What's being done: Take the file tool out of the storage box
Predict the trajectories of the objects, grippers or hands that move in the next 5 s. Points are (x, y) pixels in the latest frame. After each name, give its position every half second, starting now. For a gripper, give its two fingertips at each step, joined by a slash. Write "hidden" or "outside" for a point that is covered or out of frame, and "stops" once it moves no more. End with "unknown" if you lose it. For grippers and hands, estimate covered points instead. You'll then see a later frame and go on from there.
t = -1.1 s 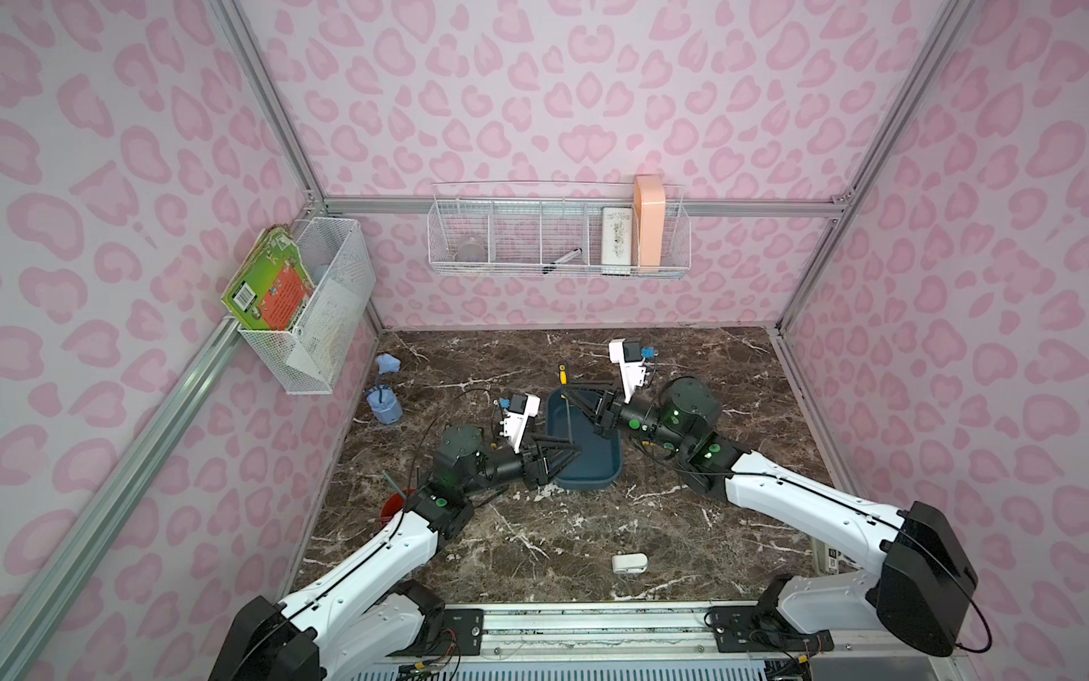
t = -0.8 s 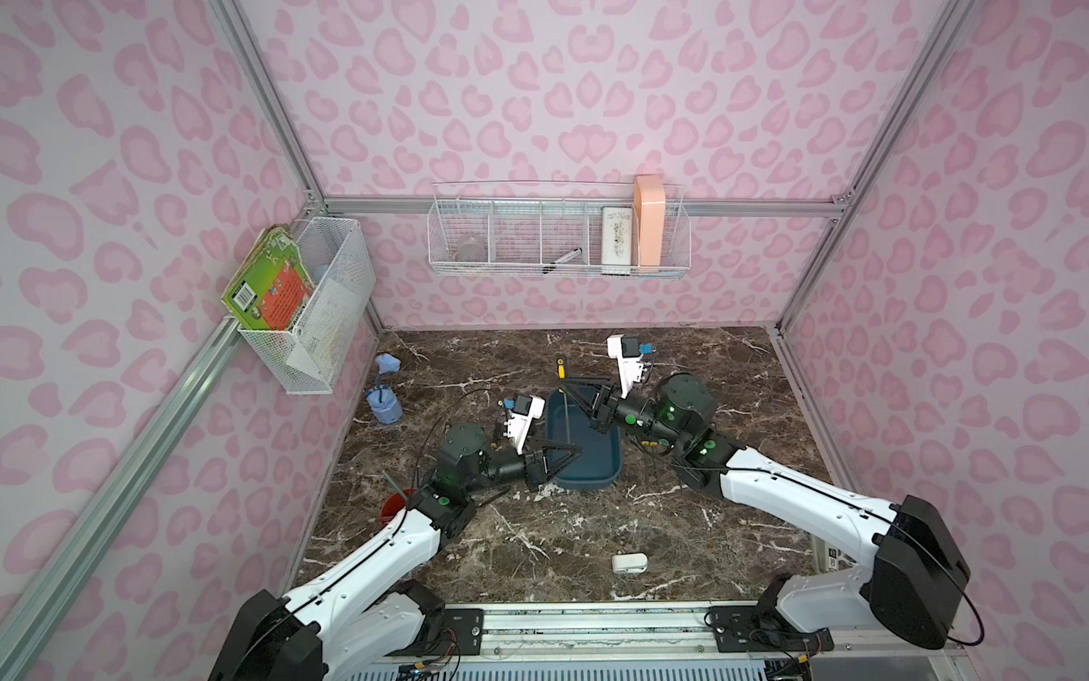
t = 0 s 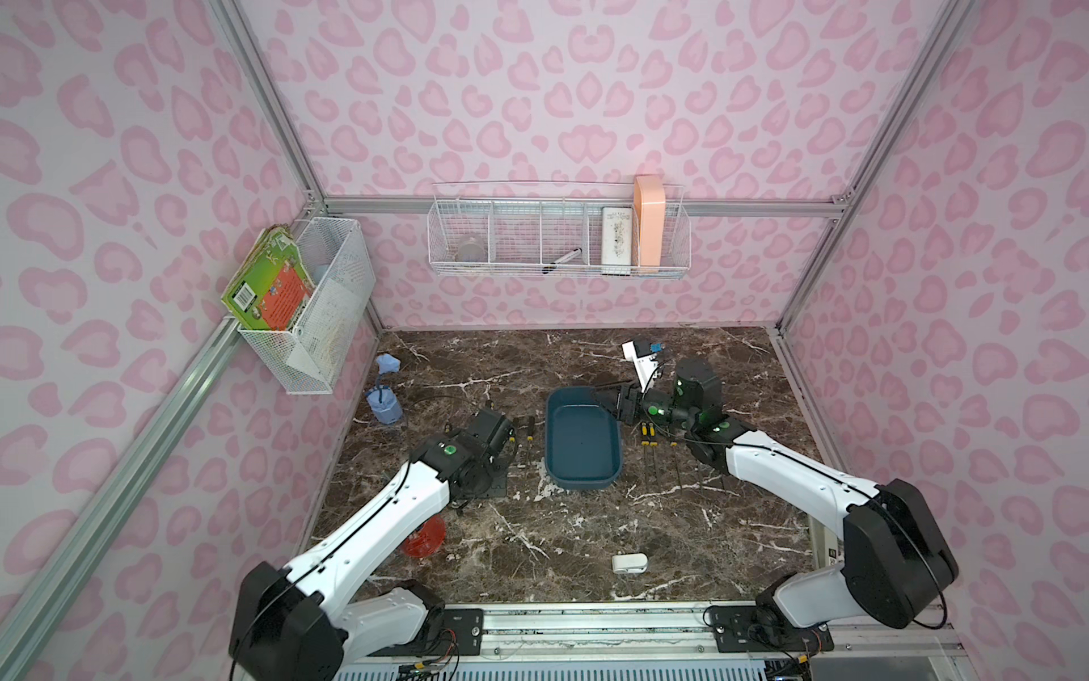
robot's left gripper: (485, 482)/(486, 482) (445, 482)/(447, 482) (431, 474)/(433, 474) (423, 476)/(424, 476) (425, 472)/(426, 472) (423, 475)/(425, 475) (422, 475)/(429, 476) (464, 426)/(480, 426) (482, 410)/(511, 416) (440, 432)/(476, 437) (428, 423)/(467, 424)
robot's right gripper: (588, 392)/(594, 389) (595, 402)/(600, 398) (610, 405)/(614, 401) (612, 405)/(616, 401) (613, 405)/(616, 402) (613, 406)/(616, 402) (613, 405)/(616, 401) (610, 405)/(625, 389) (661, 401)/(693, 382) (723, 428)/(768, 427) (721, 414)/(765, 413)

